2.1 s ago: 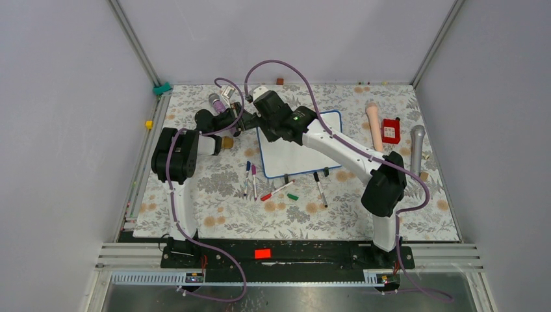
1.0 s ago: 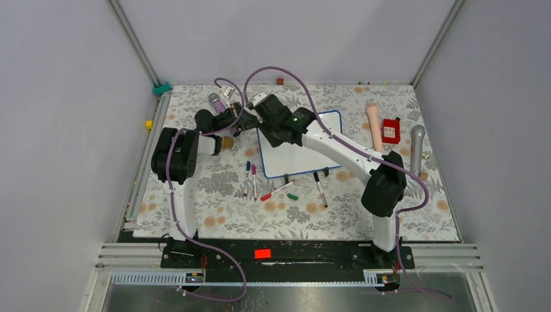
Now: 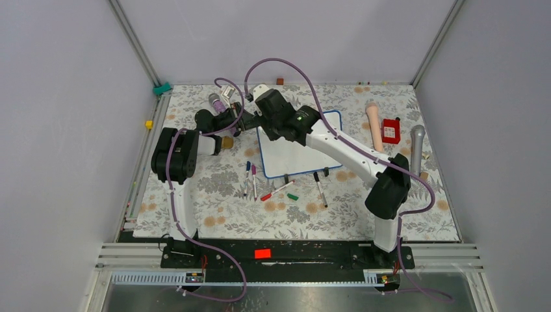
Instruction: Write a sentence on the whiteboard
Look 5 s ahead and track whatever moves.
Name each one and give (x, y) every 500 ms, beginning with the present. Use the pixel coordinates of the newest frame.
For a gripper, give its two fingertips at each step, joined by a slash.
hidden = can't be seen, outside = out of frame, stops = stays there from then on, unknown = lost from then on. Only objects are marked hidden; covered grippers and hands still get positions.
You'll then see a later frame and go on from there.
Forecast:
robot's right gripper: (270, 130)/(272, 129) (270, 130)/(272, 129) (270, 131)/(272, 129) (271, 134)/(273, 132) (272, 134)/(274, 133) (271, 131)/(273, 130) (270, 133)/(272, 131) (269, 136)/(271, 135) (270, 137)/(272, 135) (280, 139)/(281, 137) (279, 134)/(281, 132)

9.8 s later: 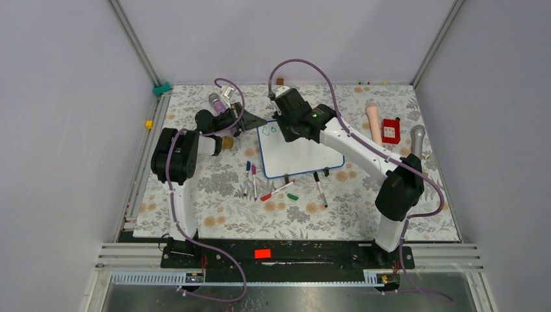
robot's right gripper: (287, 134)/(289, 133) (291, 129)/(292, 128) (291, 130)/(293, 129) (294, 136)/(296, 135) (299, 127)/(301, 126) (296, 124)/(298, 124) (296, 132)/(299, 132) (296, 131)/(298, 130) (297, 126)/(299, 126) (300, 124)/(302, 123) (305, 125)/(308, 124)

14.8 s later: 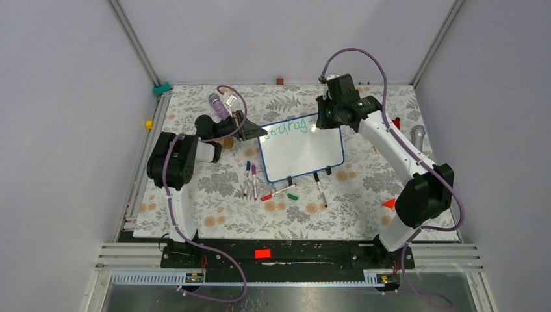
green marker: hidden hidden hidden hidden hidden hidden (327, 122) (331, 122) (334, 122) (339, 122) (343, 122)
robot's left gripper: (268, 131)/(268, 131) (268, 131)/(268, 131) (268, 131)/(268, 131) (268, 131)/(268, 132) (268, 131)/(268, 132) (268, 132)/(268, 132) (268, 132)/(268, 133) (268, 130)/(267, 134) (228, 109)/(231, 113) (206, 115)/(224, 115) (179, 175)/(202, 165)
robot's right gripper: (318, 125)/(321, 125) (316, 124)/(318, 124) (315, 127)/(317, 127) (319, 129)/(322, 129) (320, 126)/(322, 125) (321, 123)/(323, 123) (324, 126)/(326, 125) (328, 122)/(330, 122) (332, 121)/(334, 121) (331, 112)/(334, 111) (345, 128)/(347, 128)

